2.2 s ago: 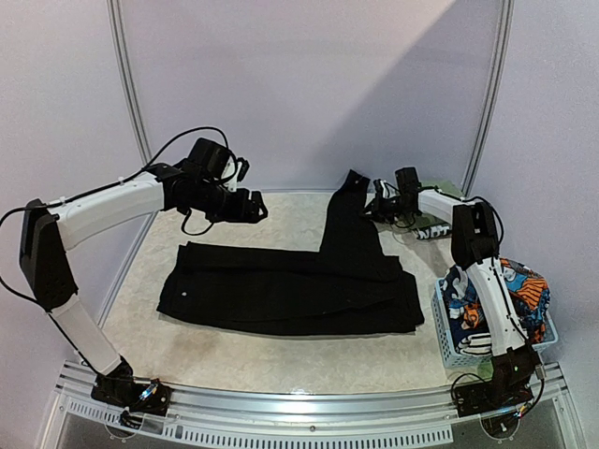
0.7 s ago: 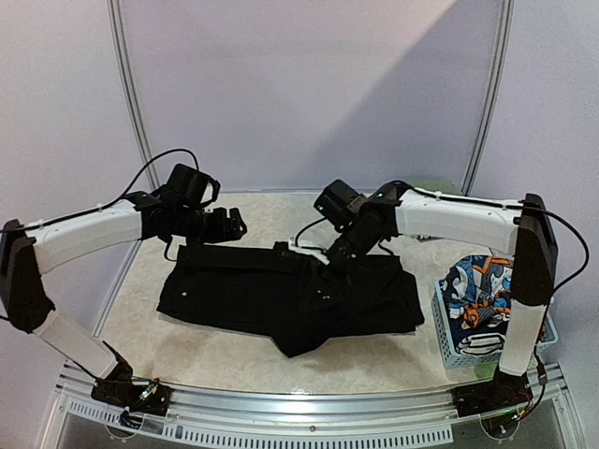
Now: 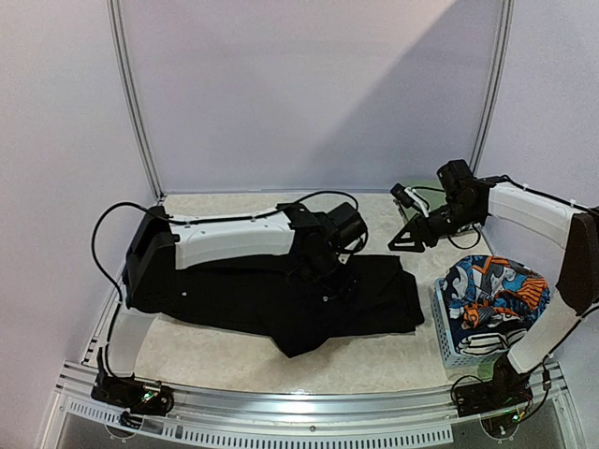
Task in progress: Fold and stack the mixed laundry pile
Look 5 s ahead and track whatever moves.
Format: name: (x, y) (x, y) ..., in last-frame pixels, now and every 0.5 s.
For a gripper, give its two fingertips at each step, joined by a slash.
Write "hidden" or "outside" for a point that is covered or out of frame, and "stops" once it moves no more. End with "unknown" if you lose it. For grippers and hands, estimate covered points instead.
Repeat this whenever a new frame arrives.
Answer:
robot's left gripper: (326, 281)/(353, 295) (326, 303)/(344, 313) (321, 291)/(322, 291) (236, 253)/(236, 253) (199, 250)/(199, 250) (201, 254)/(201, 254) (211, 265)/(211, 265) (216, 284)/(216, 284) (207, 272)/(207, 272) (202, 243)/(203, 243) (193, 239)/(193, 239)
robot's right gripper: (390, 247)/(396, 240) (397, 241)/(405, 235) (397, 241)/(404, 235) (382, 256)/(390, 251) (352, 265)/(360, 257) (352, 274)/(360, 265) (334, 257)/(341, 243) (326, 275)/(331, 261) (326, 270)/(326, 270) (336, 240)/(336, 240) (333, 250)/(340, 243)

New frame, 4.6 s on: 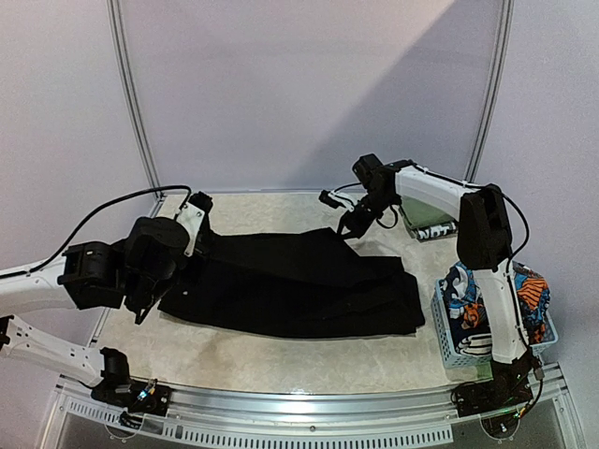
robot's left gripper: (200, 237)/(201, 237) (193, 243)/(193, 243) (226, 258)/(226, 258) (237, 223)/(237, 223) (267, 176)/(267, 177) (291, 132)/(291, 133) (262, 147)/(262, 147) (285, 157)/(285, 157) (303, 152)/(304, 152) (262, 183)/(264, 182) (205, 242)/(223, 239)
robot's right gripper: (337, 239)/(338, 238) (334, 254)/(342, 247) (334, 268)/(341, 260) (331, 264)/(336, 257) (334, 275)/(339, 267) (351, 276)/(358, 267) (373, 246)/(383, 233) (366, 254)/(375, 241) (366, 263)/(374, 250) (359, 287)/(364, 273) (359, 287)/(365, 272)

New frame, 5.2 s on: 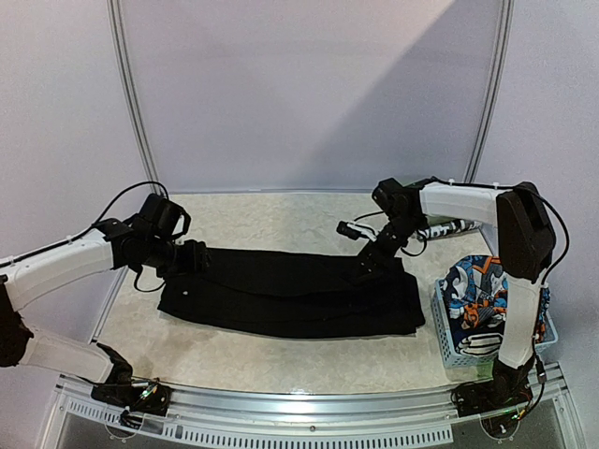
robot's left gripper: (189, 268)/(212, 263) (194, 275)/(211, 268) (216, 265)/(221, 263) (225, 224)/(225, 223) (235, 156)/(235, 156) (255, 153)/(255, 152) (256, 157)/(256, 157) (251, 122)/(251, 122) (242, 162)/(242, 162) (234, 199)/(235, 199) (242, 191)/(242, 191)
robot's right gripper: (352, 282)/(361, 269) (344, 300)/(355, 286) (346, 303)/(356, 288) (345, 293)/(357, 277) (346, 269)/(362, 255) (350, 268)/(367, 254) (355, 240)/(370, 223) (364, 217)/(378, 202) (351, 244)/(364, 231) (353, 272)/(362, 259) (343, 285)/(349, 260)

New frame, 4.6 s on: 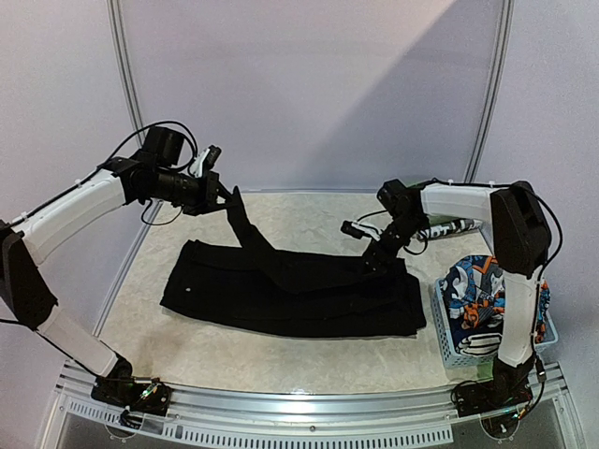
robot's left gripper: (236, 203)/(237, 203) (243, 183)/(244, 183) (252, 154)/(253, 153) (262, 127)/(262, 127) (275, 139)/(275, 139) (276, 125)/(277, 124) (264, 150)/(264, 149) (259, 153)/(259, 152) (259, 130)/(259, 130) (260, 116)/(260, 116) (261, 125)/(261, 125)
robot's right gripper: (356, 279)/(364, 265) (339, 279)/(345, 252) (340, 285)/(342, 257) (337, 276)/(344, 249) (352, 254)/(368, 236) (356, 253)/(371, 237) (357, 250)/(374, 235) (358, 251)/(374, 235) (364, 244)/(380, 227) (374, 238)/(389, 218) (375, 253)/(383, 238)

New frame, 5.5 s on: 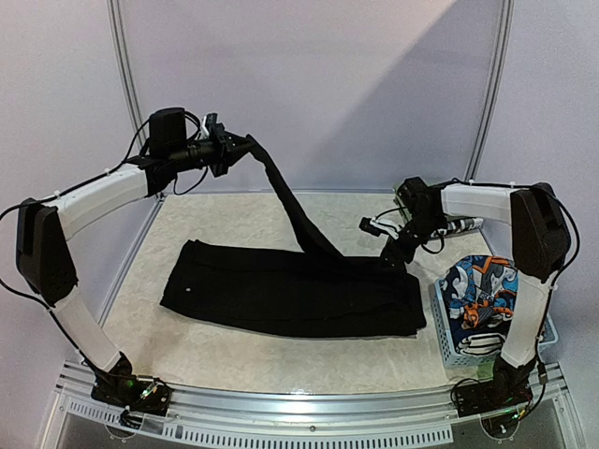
robot's left gripper: (254, 144)/(254, 144) (234, 181)/(234, 181) (184, 148)/(199, 130) (205, 254)/(212, 274) (226, 285)/(227, 298) (233, 289)/(234, 302) (232, 287)/(232, 287) (249, 235)/(249, 235) (227, 243)/(238, 233) (213, 222)/(234, 221) (195, 262)/(218, 256)
robot's right gripper: (376, 272)/(382, 260) (376, 271)/(376, 270) (374, 271)/(375, 270) (373, 272)/(373, 272) (372, 275)/(372, 274) (372, 275)/(372, 274) (372, 276)/(372, 275) (373, 278)/(373, 278) (372, 281)/(372, 281) stops

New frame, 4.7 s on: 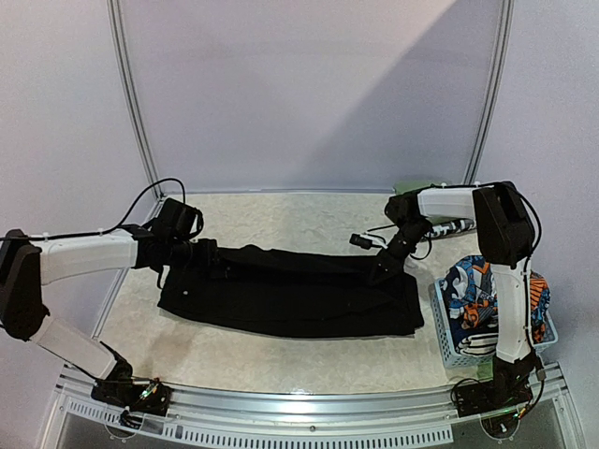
black long-sleeved shirt: (290, 291) (290, 291) (290, 290) (289, 289) (289, 288) (290, 286) stops
robot's left gripper: (197, 259)/(220, 257) (201, 265)/(218, 260) (207, 272)/(213, 269) (240, 216)/(240, 216) (224, 201)/(224, 201) (231, 206)/(231, 206) (227, 174)/(227, 174) (221, 165)/(221, 165) (214, 187)/(214, 187) (220, 209)/(220, 208) (196, 218)/(204, 209)
robot's right gripper: (370, 284)/(370, 283) (370, 284)/(370, 283) (370, 284)/(370, 283) (370, 284)/(370, 283) (370, 284)/(371, 284) (370, 287)/(373, 282) (349, 286)/(348, 253) (342, 275)/(343, 243) (356, 264)/(358, 236) (362, 265)/(367, 242) (361, 267)/(367, 246)

